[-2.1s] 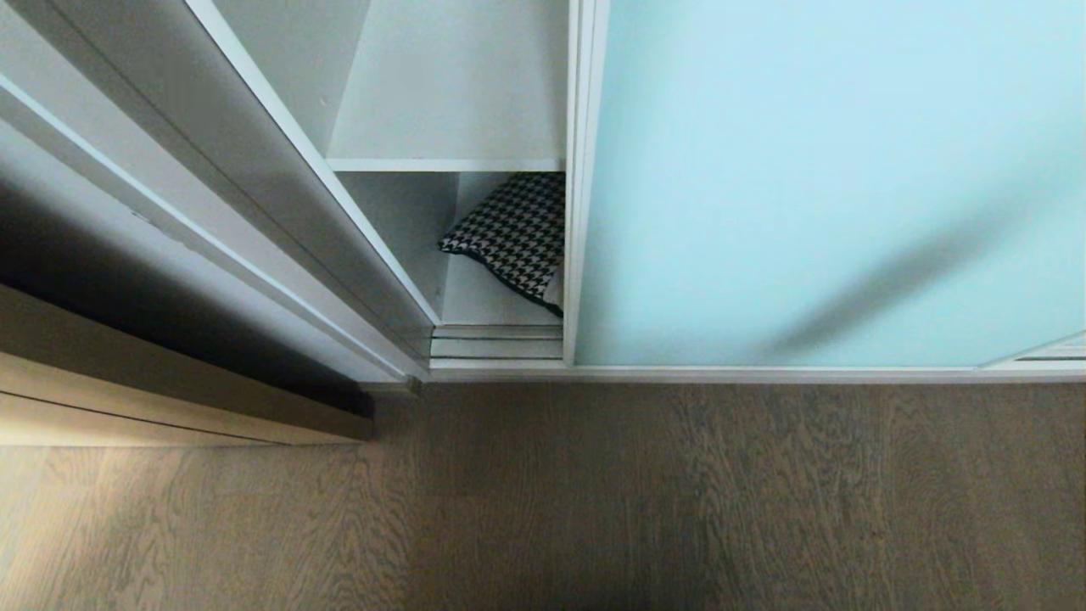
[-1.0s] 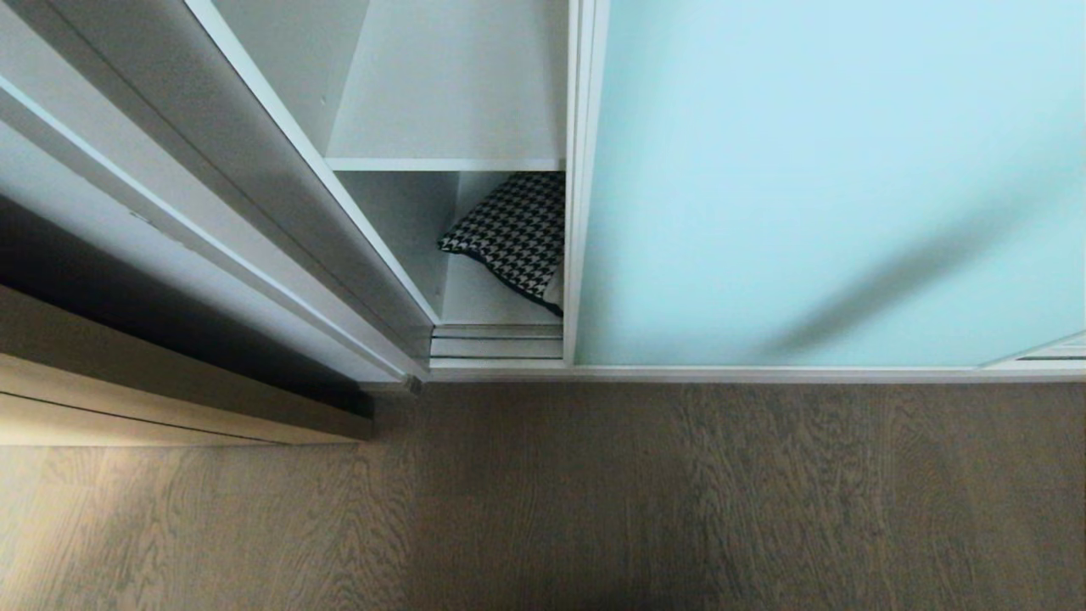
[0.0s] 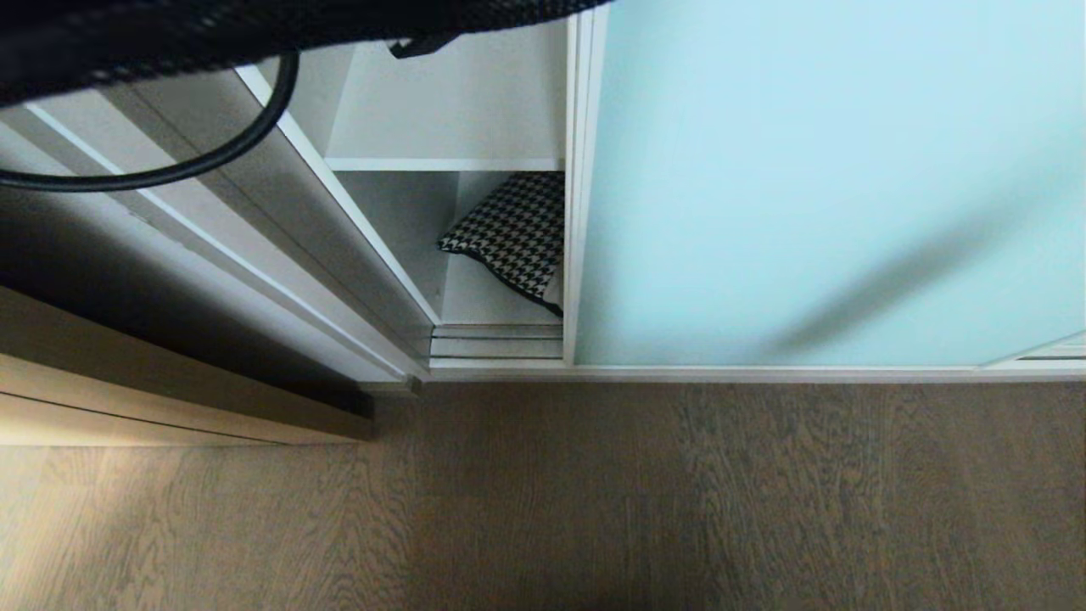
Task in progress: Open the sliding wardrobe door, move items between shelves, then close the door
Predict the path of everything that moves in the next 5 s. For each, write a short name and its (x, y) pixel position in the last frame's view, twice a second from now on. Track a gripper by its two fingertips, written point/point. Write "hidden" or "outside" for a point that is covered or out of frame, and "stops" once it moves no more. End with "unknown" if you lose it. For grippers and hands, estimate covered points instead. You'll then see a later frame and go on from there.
frosted glass sliding wardrobe door: (825, 180) (825, 180) (823, 180) (802, 180) (760, 176) (714, 171) (658, 165) (654, 164) (683, 168) (694, 169) (702, 169)
robot's left gripper: outside outside (627, 11)/(630, 10) outside outside outside outside outside outside outside outside

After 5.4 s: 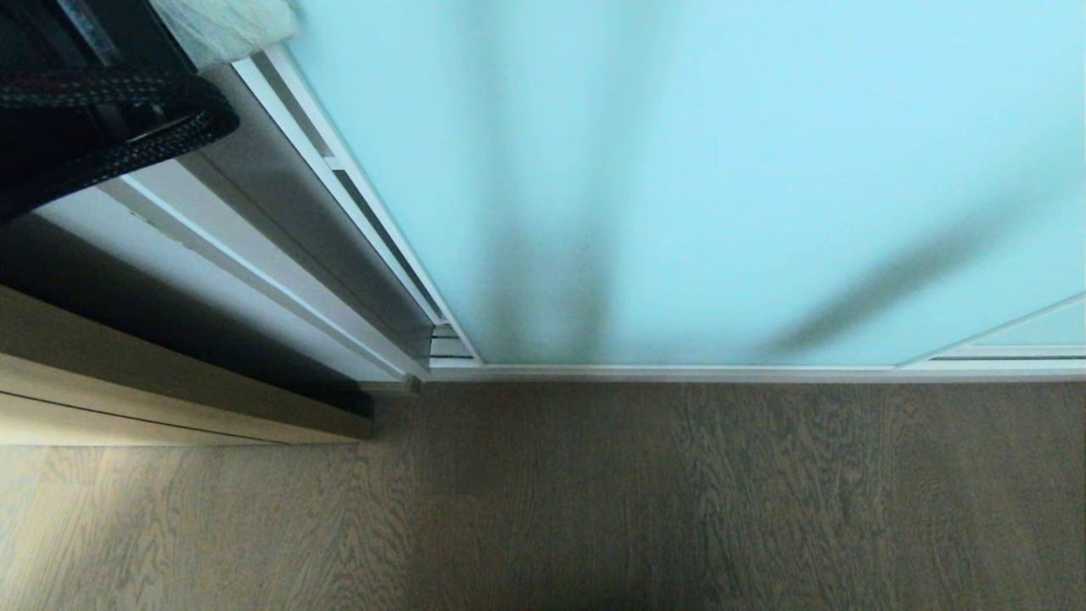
frosted glass sliding wardrobe door: (708, 170) (709, 170) (689, 168) (672, 167) (660, 165) (649, 164) (638, 163) stops
robot's left gripper: (289, 31)/(291, 30) (298, 40)/(299, 40) (250, 29)/(252, 28) (198, 1)/outside (157, 8)/(159, 7) outside outside (10, 46)/(11, 45) (13, 243)/(16, 243) outside outside

